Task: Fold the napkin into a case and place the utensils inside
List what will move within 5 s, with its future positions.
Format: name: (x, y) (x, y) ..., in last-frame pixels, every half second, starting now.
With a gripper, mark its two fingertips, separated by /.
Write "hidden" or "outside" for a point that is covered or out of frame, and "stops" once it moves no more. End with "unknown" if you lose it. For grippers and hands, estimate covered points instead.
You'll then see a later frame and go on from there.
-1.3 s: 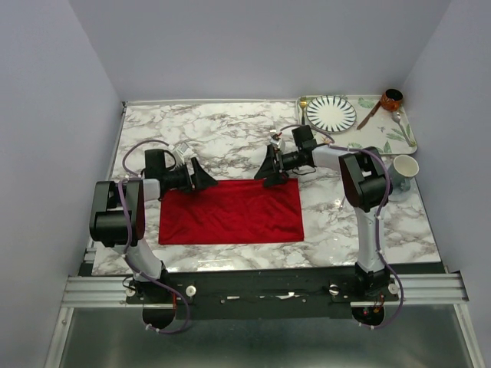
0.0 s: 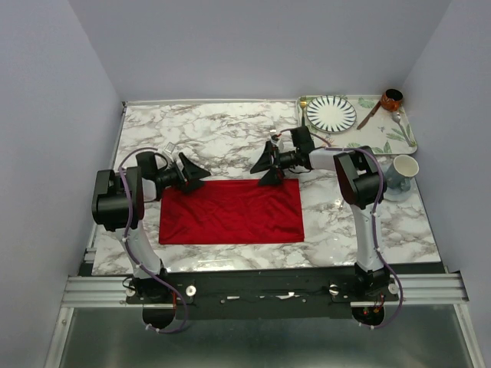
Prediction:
robot's left gripper: (203, 182)/(209, 172) (179, 183)/(184, 174) (199, 172)/(208, 168) (209, 183)/(218, 174) (205, 183)/(214, 173) (202, 182)/(211, 173) (219, 172)/(229, 166) (250, 181)/(259, 173) (231, 178)/(236, 168) (198, 179)/(205, 183) (199, 208)/(200, 209)
robot's right gripper: (252, 173)/(258, 184) (253, 173)/(260, 184) (241, 166)/(246, 174) (222, 174)/(230, 186) (244, 174)/(250, 185) (266, 175)/(271, 187) (268, 175)/(273, 187) (269, 175)/(273, 187) (270, 175)/(275, 187) (270, 178)/(277, 185) (281, 192)/(291, 194)

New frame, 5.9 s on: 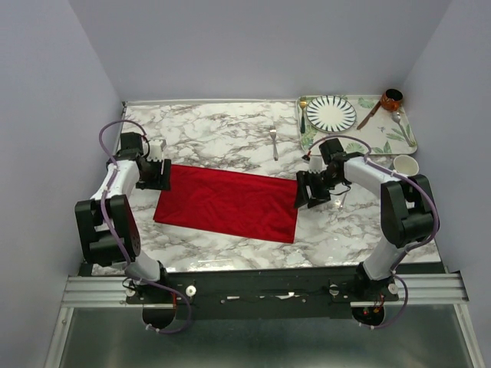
red cloth napkin: (229, 203) (229, 203) (229, 203) (233, 203) (243, 204) (253, 207) (257, 209) (256, 209) (252, 211) (246, 208) (238, 204)
robot's left gripper: (153, 187)/(169, 189) (157, 194)/(170, 195) (165, 192)/(171, 193) (173, 191)/(173, 191) (212, 188)/(212, 188) (255, 199)/(255, 199) (267, 200)/(275, 204) (227, 178)/(236, 183) (228, 214)/(231, 218) (218, 203)/(220, 207) (215, 176)/(221, 184)
robot's right gripper: (295, 207)/(308, 206) (296, 208)/(307, 208) (296, 208)/(304, 209) (293, 209)/(299, 210) (292, 210)/(297, 211) (292, 211)/(296, 212) (292, 211)/(295, 212) (289, 215)/(293, 215) (290, 217)/(295, 217) (290, 197)/(294, 197) (283, 195)/(289, 194)

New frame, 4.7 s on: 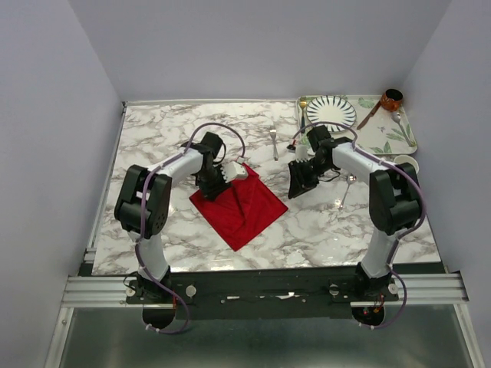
robot's left gripper: (211, 194)/(213, 200) (223, 184)/(230, 190) (233, 202)/(241, 203) (249, 200)/(254, 202) (253, 206)/(259, 213) (238, 195)/(244, 201) (244, 211)/(247, 218) (245, 215)/(249, 224) stops
robot's right gripper: (289, 197)/(293, 196) (281, 196)/(286, 196) (280, 209)/(282, 209) (280, 213)/(281, 214) stops

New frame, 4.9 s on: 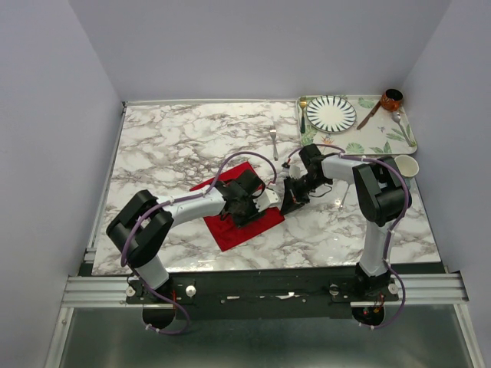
robot's left gripper: (243, 216)/(246, 225) (244, 217)/(244, 219) (248, 216)/(248, 217) (248, 215)/(252, 223) (249, 216)/(251, 221) (248, 215)/(249, 219) (250, 216)/(250, 216) (252, 222)/(252, 222) (253, 227)/(253, 227) (252, 231)/(252, 231) (252, 231)/(252, 231)

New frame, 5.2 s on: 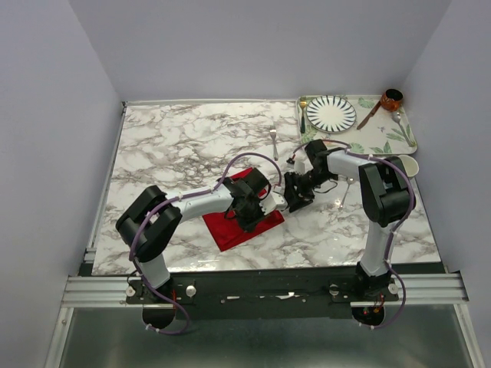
robot's left gripper: (252, 232)/(252, 232) (252, 232)/(252, 232) (252, 231)/(252, 231) (252, 228)/(254, 232) (226, 171)/(242, 183) (206, 164)/(222, 167) (180, 161)/(202, 166) (198, 174)/(214, 181) (226, 198)/(237, 198) (237, 186)/(245, 180) (223, 188)/(231, 180)
robot's right gripper: (281, 209)/(290, 211) (278, 209)/(287, 212) (277, 215)/(282, 217) (279, 218)/(279, 218) (283, 210)/(283, 210) (286, 200)/(286, 200) (286, 202)/(286, 202) (285, 205)/(285, 205) (283, 214)/(283, 214) stops

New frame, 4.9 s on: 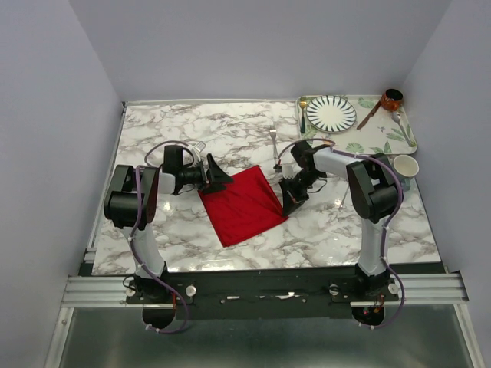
robot's left gripper: (224, 187)/(233, 180) (222, 188)/(230, 182) (221, 189)/(229, 185) (221, 189)/(229, 184) (221, 190)/(229, 184) (213, 191)/(219, 184) (212, 191)/(219, 184) (212, 191)/(219, 184) (212, 191)/(219, 184) (211, 191)/(219, 185) (201, 190)/(212, 189)
robot's right gripper: (285, 215)/(285, 215) (279, 213)/(287, 212) (257, 167)/(267, 163) (236, 168)/(245, 175) (235, 173)/(244, 182) (237, 174)/(245, 182) (235, 190)/(242, 197) (242, 208)/(251, 215) (249, 216)/(257, 222) (250, 222)/(259, 230) (253, 223)/(262, 227)

